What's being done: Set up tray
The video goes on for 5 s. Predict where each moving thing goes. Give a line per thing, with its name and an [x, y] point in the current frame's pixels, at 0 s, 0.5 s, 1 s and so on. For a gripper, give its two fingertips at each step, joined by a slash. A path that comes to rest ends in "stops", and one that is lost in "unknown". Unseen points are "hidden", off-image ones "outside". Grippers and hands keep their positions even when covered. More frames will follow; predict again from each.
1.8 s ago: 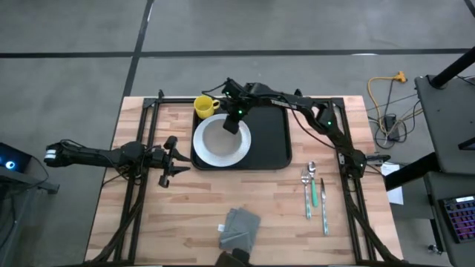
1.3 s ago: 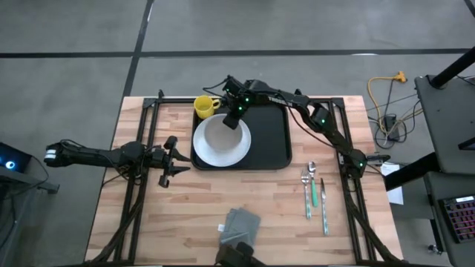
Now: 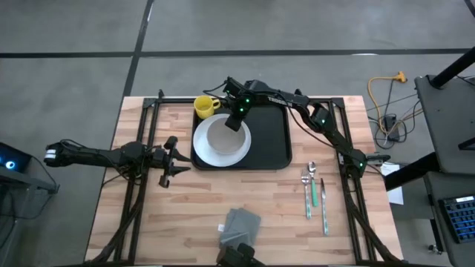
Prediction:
robot's right gripper: [231, 124]/[231, 124] [230, 125]/[231, 122] [229, 117]/[231, 113] [244, 129]/[245, 125] [236, 151]/[235, 145] [246, 175]/[243, 169] [248, 156]/[248, 150] [247, 133]/[248, 129] [241, 133]/[242, 129] [242, 133]/[243, 131] [243, 135]/[245, 132]

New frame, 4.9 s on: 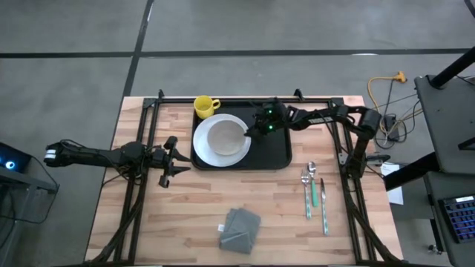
robot's right gripper: [243, 134]/[245, 131] [243, 135]/[244, 132] [240, 136]/[241, 133] [239, 136]/[240, 133] [241, 143]/[242, 140] [241, 148]/[241, 144] [240, 146]/[241, 143] [239, 145]/[240, 142] [241, 149]/[241, 146] [235, 152]/[235, 149] [236, 153]/[236, 150]

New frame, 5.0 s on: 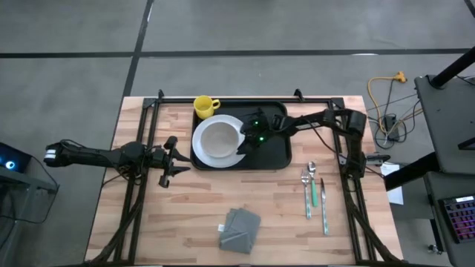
robot's right gripper: [236, 153]/[236, 150] [238, 152]/[239, 149] [243, 157]/[243, 153] [247, 168]/[246, 164] [256, 179]/[254, 175] [260, 196]/[257, 191] [261, 219]/[256, 215] [254, 220]/[248, 214] [246, 225]/[239, 217] [238, 230]/[231, 222] [240, 241]/[233, 234]

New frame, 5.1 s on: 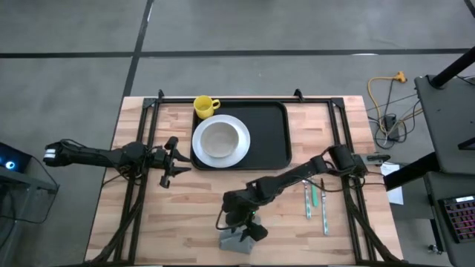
grey cloth napkin: [240, 231] [240, 231] [240, 230] [241, 220] [246, 205] [255, 184] [264, 155] [277, 109] [277, 117] [274, 137] [274, 141]
robot's right gripper: [240, 242]/[232, 235] [235, 245]/[228, 237] [239, 243]/[239, 243] [239, 222]/[239, 222] [242, 209]/[242, 209] [256, 183]/[256, 183] [266, 140]/[266, 140] [275, 85]/[275, 85] [280, 118]/[280, 118] [282, 127]/[282, 127] [283, 133]/[283, 133]

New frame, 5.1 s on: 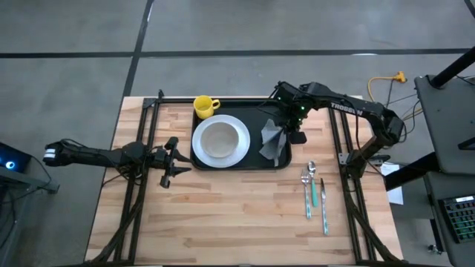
grey cloth napkin: [274, 142] [275, 142] [273, 148] [273, 150] [273, 150] [273, 150] [273, 150] [273, 150] [272, 150] [273, 144] [270, 131]
robot's right gripper: [283, 134]/[282, 133] [288, 139]/[286, 133] [289, 130]/[287, 119] [283, 148]/[280, 139] [274, 163]/[270, 153] [270, 165]/[268, 155] [270, 165]/[269, 155] [268, 170]/[267, 160] [268, 166]/[268, 156] [272, 157]/[272, 157] [267, 125]/[267, 125]

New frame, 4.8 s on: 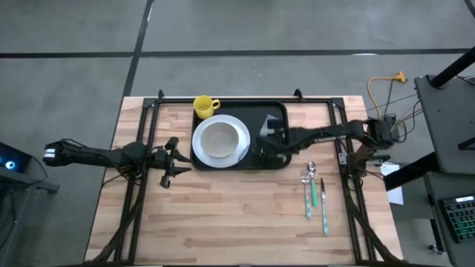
grey cloth napkin: [274, 138] [265, 121] [267, 108] [271, 97] [276, 121] [281, 133] [281, 138] [284, 140] stops
robot's right gripper: [269, 139]/[269, 139] [265, 106]/[265, 106] [268, 90]/[268, 89] [271, 89]/[271, 89] [277, 119]/[277, 119] [284, 132]/[284, 132] [284, 137]/[284, 137] [288, 143]/[288, 136] [280, 141]/[278, 133] [281, 144]/[279, 137] [272, 146]/[271, 141]

